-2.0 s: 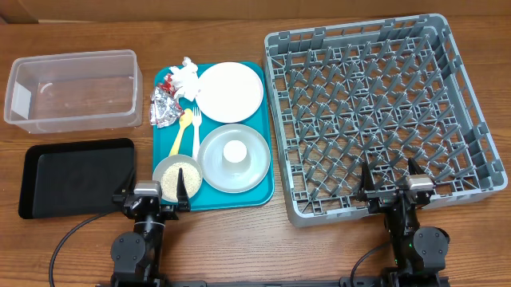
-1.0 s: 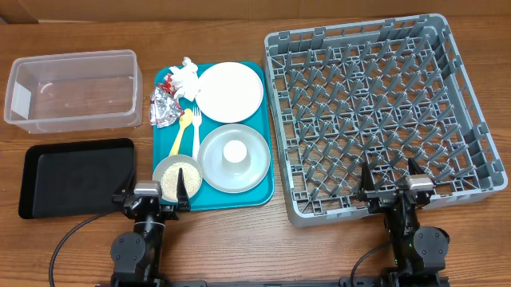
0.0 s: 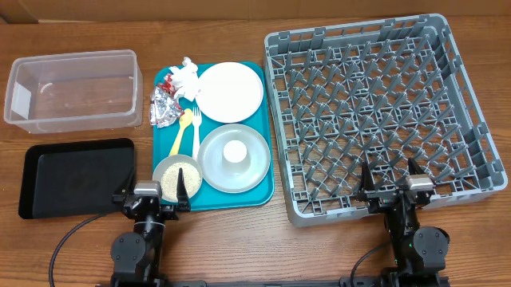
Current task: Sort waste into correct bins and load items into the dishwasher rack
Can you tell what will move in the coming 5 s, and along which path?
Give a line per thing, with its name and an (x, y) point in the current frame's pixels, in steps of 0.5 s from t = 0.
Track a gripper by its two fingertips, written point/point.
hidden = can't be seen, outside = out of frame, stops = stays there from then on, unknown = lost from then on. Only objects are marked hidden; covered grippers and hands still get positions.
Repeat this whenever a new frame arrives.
robot's right gripper: (365, 164)/(410, 160) (365, 164)/(410, 160) (365, 164)/(410, 160) (352, 170)/(394, 154) (359, 141)/(402, 133) (296, 131)/(330, 124) (284, 131)/(298, 128) (281, 137)/(286, 136) (280, 128)/(285, 128) (280, 123)/(285, 124) (267, 118)/(286, 122)

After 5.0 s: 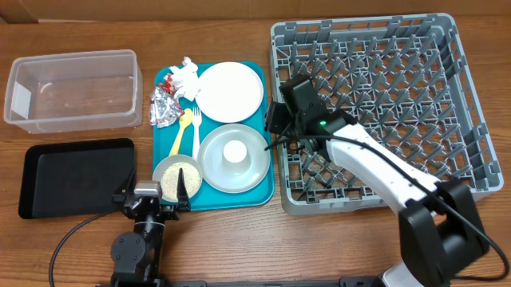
white cup: (235, 155) (235, 155) hidden hidden hidden hidden hidden (302, 99) (401, 91) (425, 114) (425, 124)
robot's right gripper: (267, 118)/(286, 122) (229, 165)/(252, 150) (231, 164)/(257, 142) (224, 164)/(250, 144) (227, 164)/(247, 148) (229, 162)/(246, 148) (230, 150)/(249, 135) (302, 92)/(328, 85) (405, 78)/(432, 83) (431, 104)/(456, 114) (431, 109)/(455, 120)

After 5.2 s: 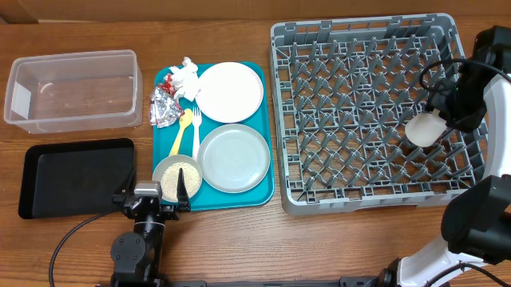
white cup: (425, 128) hidden hidden (415, 140) stops
grey plate: (234, 158) (234, 158) (234, 158) (234, 158) (234, 158) (234, 158) (234, 158) (234, 158) (234, 157) (240, 151) (245, 150)
robot's right gripper: (425, 115)/(449, 126) (417, 117)/(449, 132) (343, 99)/(375, 100) (254, 156)/(274, 147) (241, 179)/(257, 166) (232, 159)/(249, 144) (230, 197)/(243, 178) (227, 196)/(239, 176) (230, 195)/(238, 183) (236, 191)/(239, 185) (237, 185)/(238, 184)

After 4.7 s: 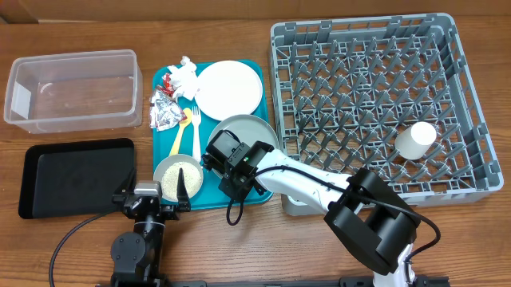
grey plate: (244, 148) (247, 151) (244, 148) (234, 122) (282, 65) (380, 39) (389, 56) (383, 58) (376, 60) (371, 62) (374, 68)
robot's right gripper: (237, 187)/(239, 184) (236, 183)/(236, 182) (231, 171)/(231, 171) (217, 144)/(217, 144) (241, 83)/(241, 82) (391, 28)/(391, 28) (382, 69)/(382, 69) (376, 75)/(376, 75) (373, 70)/(373, 70) (373, 66)/(373, 66) (369, 73)/(374, 68)

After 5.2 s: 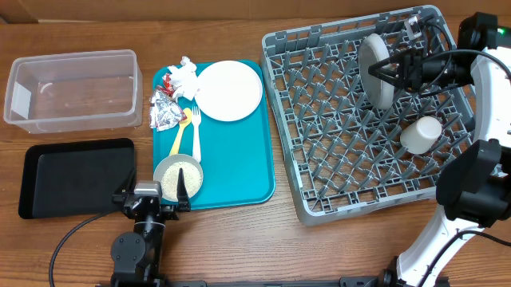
grey plate: (376, 72) (366, 68) stops
pinkish white plate: (228, 91) (228, 91) (228, 91) (228, 91) (228, 92) (228, 94) hidden hidden (244, 46) (273, 52) (310, 59)
robot's right gripper: (369, 73)/(374, 69) (334, 70)/(339, 63) (240, 107)/(250, 95) (232, 114)/(240, 101) (226, 131)/(232, 118) (228, 126)/(229, 125) (229, 125)/(229, 125) (223, 101)/(223, 101) (220, 64)/(220, 64) (311, 43)/(311, 43) (324, 57)/(324, 57)

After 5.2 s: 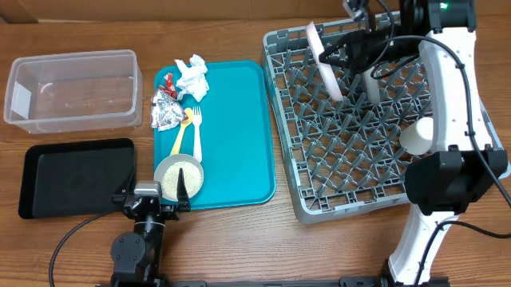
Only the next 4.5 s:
pinkish white plate: (324, 61) (335, 61) (340, 64) (340, 64) (343, 64) (343, 64) hidden (343, 64) stops
robot's right gripper: (321, 63)/(321, 63) (333, 59)/(333, 59) (335, 64)/(335, 64) (332, 63)/(338, 61) (335, 55)/(335, 55) (277, 89)/(280, 87) (281, 122)/(299, 116) (237, 135)/(252, 126) (218, 133)/(238, 120) (216, 132)/(235, 125)

